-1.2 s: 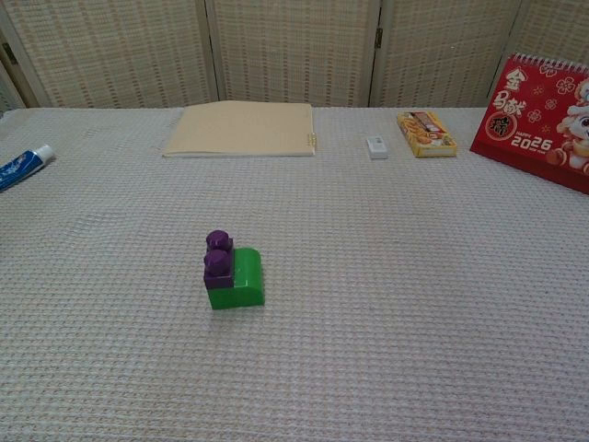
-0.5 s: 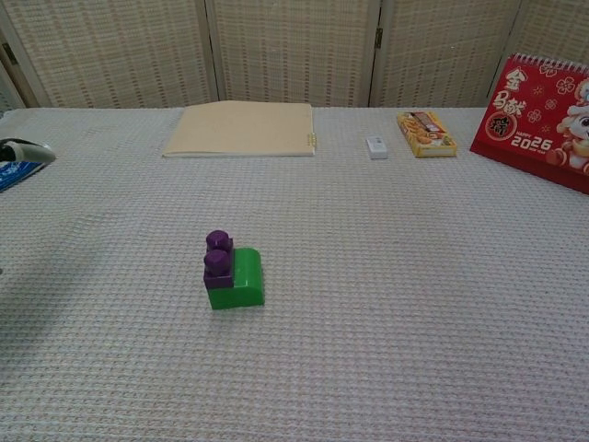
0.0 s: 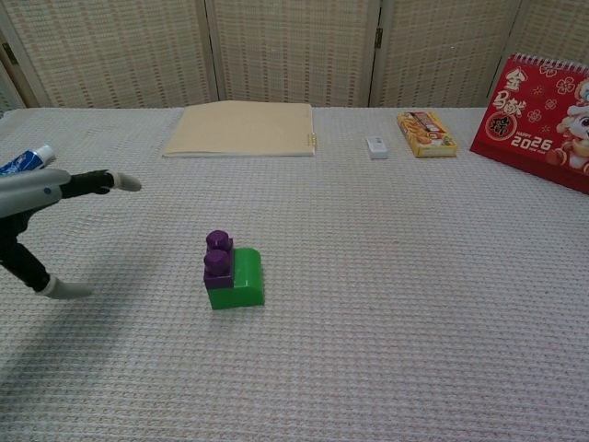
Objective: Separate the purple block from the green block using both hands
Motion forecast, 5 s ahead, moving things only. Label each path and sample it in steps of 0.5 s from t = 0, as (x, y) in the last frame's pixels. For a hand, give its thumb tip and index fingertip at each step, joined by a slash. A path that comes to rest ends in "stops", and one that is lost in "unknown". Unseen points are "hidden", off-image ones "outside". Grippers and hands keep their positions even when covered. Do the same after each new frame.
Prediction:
purple block: (219, 260) (219, 260) (219, 260) (219, 260) (221, 256) (226, 224) (232, 199) (247, 187) (257, 177) (264, 172) (268, 163)
green block: (236, 277) (236, 277) (236, 277) (236, 277) (238, 275) (247, 244) (257, 220) (273, 209) (283, 200) (291, 196) (297, 194)
left robot hand: (91, 292)/(141, 187) (202, 286)/(232, 186) (216, 296)/(238, 221) (222, 291)/(237, 237) (220, 284)/(229, 234) (227, 252)/(232, 201) (236, 227)/(236, 175) (251, 216)/(249, 162) (262, 207)/(258, 151) (270, 203)/(264, 146) (274, 194)/(265, 136)
right robot hand: outside outside outside outside outside (509, 261)/(469, 171) (432, 252)/(402, 177) (341, 236)/(318, 169) (311, 225)/(294, 164) (309, 215)/(297, 165) (311, 211)/(302, 165)

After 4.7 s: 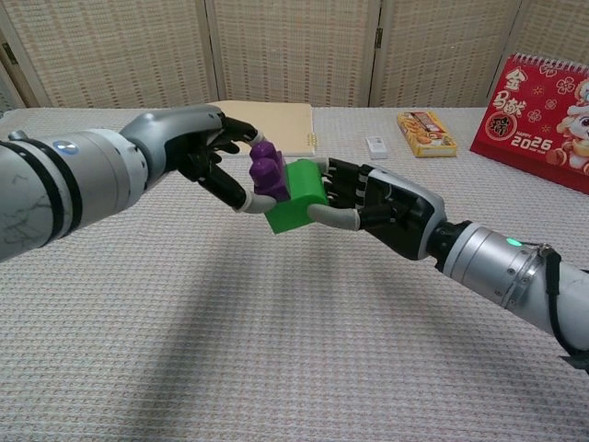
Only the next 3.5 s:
purple block: (269, 171) (267, 157) (253, 134) (216, 152) (208, 209) (203, 250) stops
green block: (295, 195) (297, 194) (309, 197) (335, 202) (397, 217) (414, 231) (409, 234) (410, 234)
left robot hand: (275, 203)/(267, 145) (273, 188)/(264, 131) (259, 163)/(251, 108) (221, 181)/(214, 127) (210, 237)/(213, 186) (200, 260)/(210, 202) (158, 219)/(179, 151) outside
right robot hand: (308, 211)/(298, 164) (314, 212)/(305, 167) (324, 213)/(316, 167) (351, 220)/(335, 170) (414, 233)/(390, 184) (451, 244)/(421, 183) (481, 234)/(437, 158) outside

